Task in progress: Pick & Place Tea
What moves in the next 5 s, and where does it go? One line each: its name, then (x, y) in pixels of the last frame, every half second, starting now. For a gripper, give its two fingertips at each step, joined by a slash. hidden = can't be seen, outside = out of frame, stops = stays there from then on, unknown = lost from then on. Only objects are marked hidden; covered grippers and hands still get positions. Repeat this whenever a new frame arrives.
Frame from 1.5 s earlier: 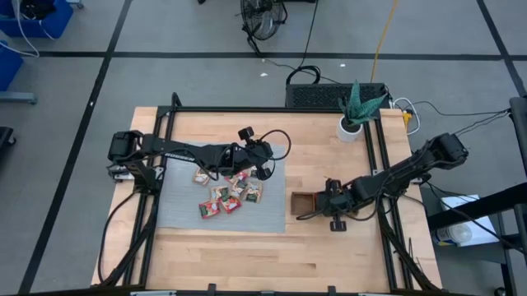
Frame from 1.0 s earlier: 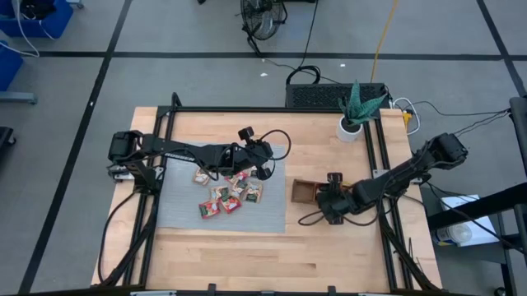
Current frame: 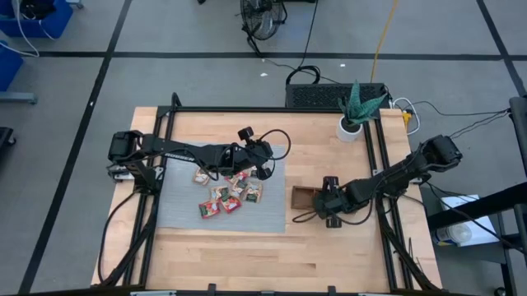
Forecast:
robot's left gripper: (269, 143)/(271, 146) (269, 143)/(271, 146) (269, 143)/(271, 146) (262, 160)/(263, 164) (234, 164)/(239, 177) (238, 164)/(245, 175) (241, 168)/(248, 177) (239, 170)/(246, 179) (239, 174)/(243, 177) (252, 169)/(252, 169) (235, 168)/(237, 173)
robot's right gripper: (328, 202)/(328, 202) (323, 203)/(323, 203) (321, 205)/(321, 205) (309, 193)/(309, 192) (319, 184)/(321, 171) (319, 181)/(322, 168) stops

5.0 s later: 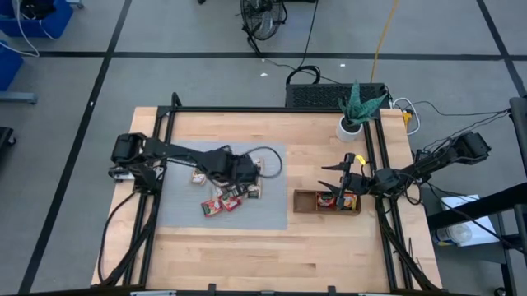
red tea bag: hidden hidden hidden (222, 172) (222, 172) (222, 172) (244, 167) (272, 162) (275, 164) stops
robot's left gripper: (235, 168)/(237, 173) (230, 169)/(237, 180) (225, 165)/(232, 174) (224, 165)/(232, 173) (223, 168)/(231, 176) (228, 172)/(229, 173) (242, 163)/(242, 163) (273, 167)/(273, 168) (277, 169)/(277, 170) stops
robot's right gripper: (318, 179)/(321, 167) (318, 179)/(321, 167) (318, 179)/(321, 167) (318, 180)/(321, 168) (318, 180)/(321, 168) (318, 180)/(321, 168) (318, 176)/(321, 164) (300, 170)/(303, 160) (288, 165)/(290, 156) (281, 170)/(281, 162) (281, 165)/(281, 162)

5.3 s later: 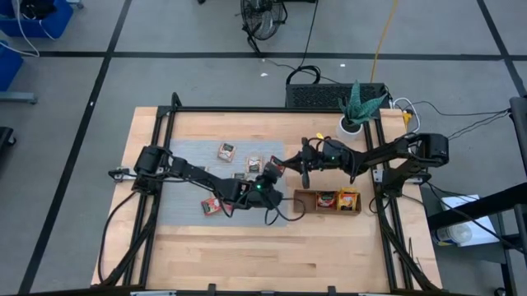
red tea bag: (278, 164) (279, 163) (310, 192) (320, 195) (327, 198) (327, 199) (326, 200) (327, 200) hidden hidden hidden
robot's left gripper: (279, 171)/(279, 172) (272, 162)/(274, 175) (264, 156)/(269, 171) stops
robot's right gripper: (281, 163)/(281, 163) (284, 160)/(284, 160) (315, 188)/(315, 188) (329, 205)/(329, 205) (331, 203)/(331, 203) (330, 201)/(330, 201) (330, 202)/(330, 202) (329, 202)/(330, 197) (327, 196)/(329, 189) (318, 205)/(318, 205) (326, 208)/(326, 208)

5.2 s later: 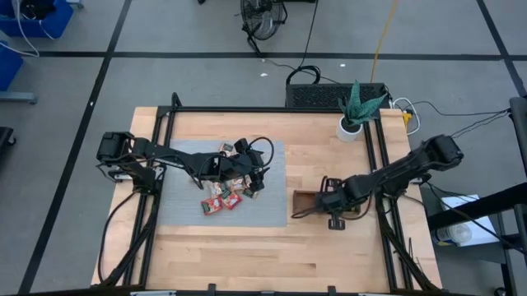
robot's left gripper: (265, 153)/(270, 167) (265, 153)/(271, 167) (265, 153)/(271, 167) (265, 153)/(271, 167) (265, 153)/(271, 167) (265, 153)/(270, 167) (265, 153)/(270, 167) (259, 159)/(263, 173) (228, 193)/(231, 207) (213, 198)/(217, 212) (205, 203)/(210, 216)
robot's right gripper: (327, 210)/(327, 210) (324, 197)/(324, 197) (323, 192)/(323, 192) (326, 204)/(326, 204) (319, 206)/(319, 206) (354, 218)/(354, 218) (353, 213)/(353, 213) (328, 210)/(328, 210) (315, 177)/(317, 172) (320, 171)/(325, 162) (322, 168)/(327, 160)

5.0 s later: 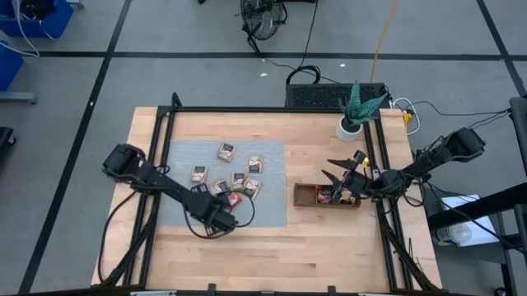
red tea bag: hidden hidden hidden (222, 197) (229, 190) (249, 173) (264, 165) (272, 169) (276, 170) (280, 170) (288, 168)
robot's left gripper: (205, 203)/(210, 216) (199, 199)/(204, 212) (208, 199)/(212, 210) (209, 209)/(209, 209) (216, 203)/(216, 203) (244, 173)/(244, 173) (259, 165)/(259, 165) (268, 170)/(268, 170) (271, 169)/(271, 169) (272, 169)/(272, 169) (270, 162)/(270, 166)
robot's right gripper: (322, 168)/(327, 160) (322, 170)/(327, 161) (322, 170)/(326, 161) (322, 170)/(326, 161) (322, 169)/(326, 160) (301, 178)/(301, 169) (285, 165)/(283, 158) (281, 158)/(279, 152) (280, 163)/(277, 157) (278, 163)/(277, 161) (280, 158)/(280, 158)

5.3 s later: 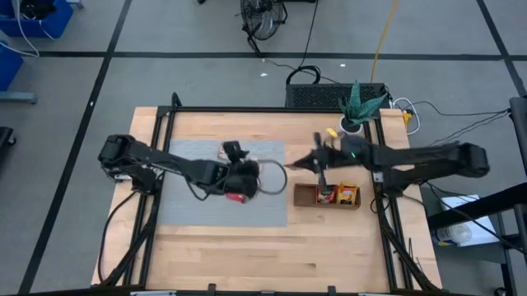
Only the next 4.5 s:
red tea bag: (292, 166) (307, 179) (321, 192) stops
robot's left gripper: (250, 151)/(253, 160) (259, 153)/(261, 160) (264, 153)/(265, 159) stops
robot's right gripper: (292, 163)/(292, 163) (320, 192)/(320, 192) (328, 195)/(328, 195) (326, 194)/(326, 194) (324, 192)/(324, 192) (322, 194)/(323, 192) (323, 193)/(327, 185) (313, 203)/(313, 202) (323, 203)/(323, 203) (320, 203)/(320, 203)

